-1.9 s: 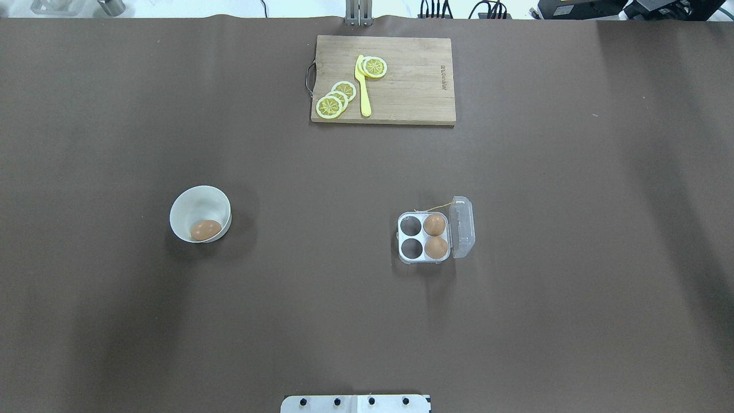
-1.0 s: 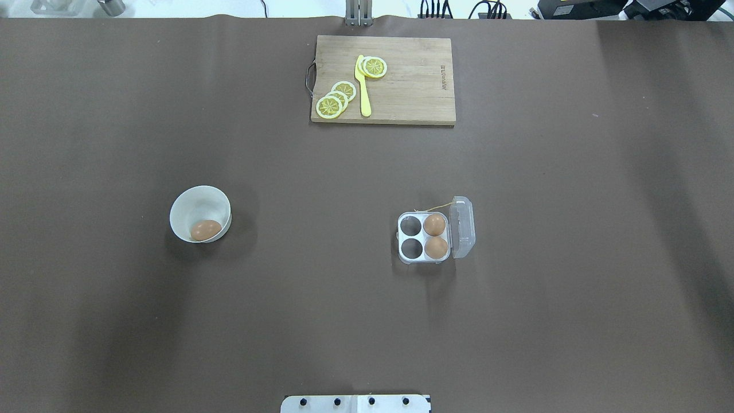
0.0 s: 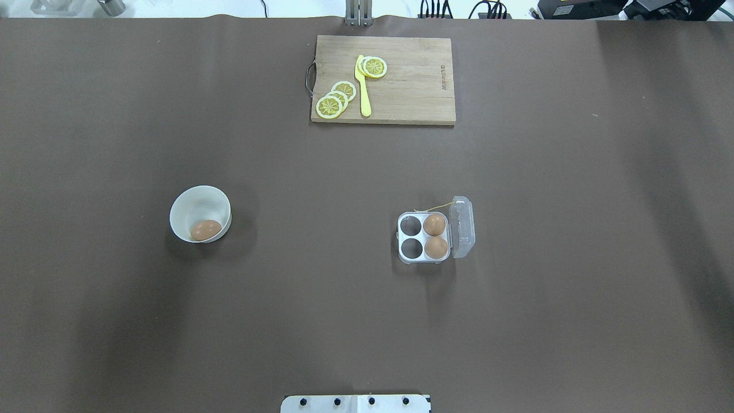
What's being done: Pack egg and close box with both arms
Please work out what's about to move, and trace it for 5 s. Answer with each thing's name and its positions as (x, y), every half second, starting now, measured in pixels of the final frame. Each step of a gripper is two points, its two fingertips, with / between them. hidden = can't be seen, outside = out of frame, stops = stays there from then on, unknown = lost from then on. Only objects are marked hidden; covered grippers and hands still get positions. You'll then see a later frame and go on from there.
robot's left gripper: outside outside outside (60, 128)/(113, 121) (135, 176)/(183, 174) (160, 193)/(206, 192) (174, 206)/(215, 206) (177, 207)/(216, 207) (185, 213)/(224, 210) (188, 216)/(227, 210) (191, 223)/(229, 216)

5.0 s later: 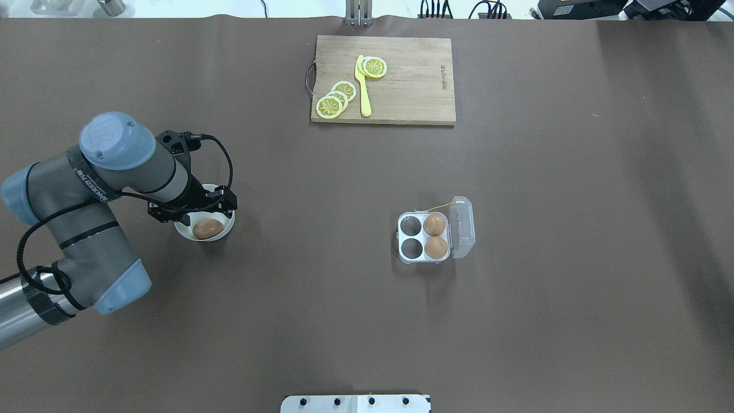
brown egg: (208, 229) (209, 229) (209, 229) (205, 232) (204, 232) (203, 230) (202, 225) (273, 207) (349, 204) (408, 222) (418, 225)
robot's left gripper: (191, 223)/(229, 216) (192, 227)/(231, 220) (193, 228)/(230, 221) (190, 231)/(226, 225) (192, 232)/(224, 227) (191, 234)/(220, 229) (190, 225)/(221, 219) (255, 191)/(285, 177) (346, 214)/(372, 197) (405, 225)/(428, 208) (409, 227)/(432, 211)

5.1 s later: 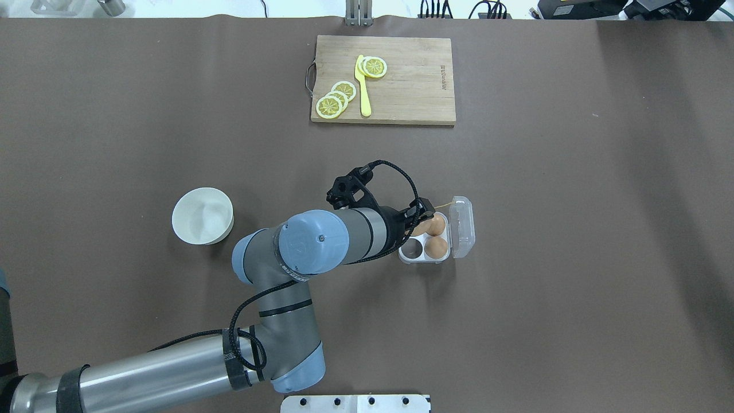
robot's left gripper: (406, 230)/(429, 214) (404, 236)/(428, 219) (392, 243)/(426, 219) (362, 208)/(400, 180) (312, 163)/(356, 133) (295, 162)/(338, 132) (282, 161)/(325, 131) (279, 159)/(322, 128) (278, 159)/(321, 128) (257, 158)/(302, 132) (180, 130)/(227, 114)
robot's right gripper: outside outside outside outside (665, 166)/(691, 171) (556, 205)/(568, 207) (501, 228)/(501, 228) (471, 230)/(471, 230) (433, 226)/(433, 226) (410, 219)/(410, 219) (462, 154)/(487, 164)

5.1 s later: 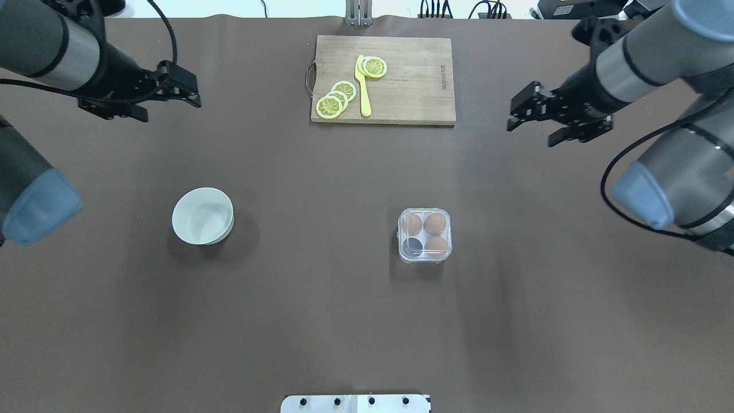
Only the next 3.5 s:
robot's left gripper: (148, 118)/(196, 105) (13, 102)/(71, 106) outside outside outside outside stops
robot's right gripper: (497, 133)/(532, 147) (638, 113)/(686, 114) outside outside outside outside outside outside

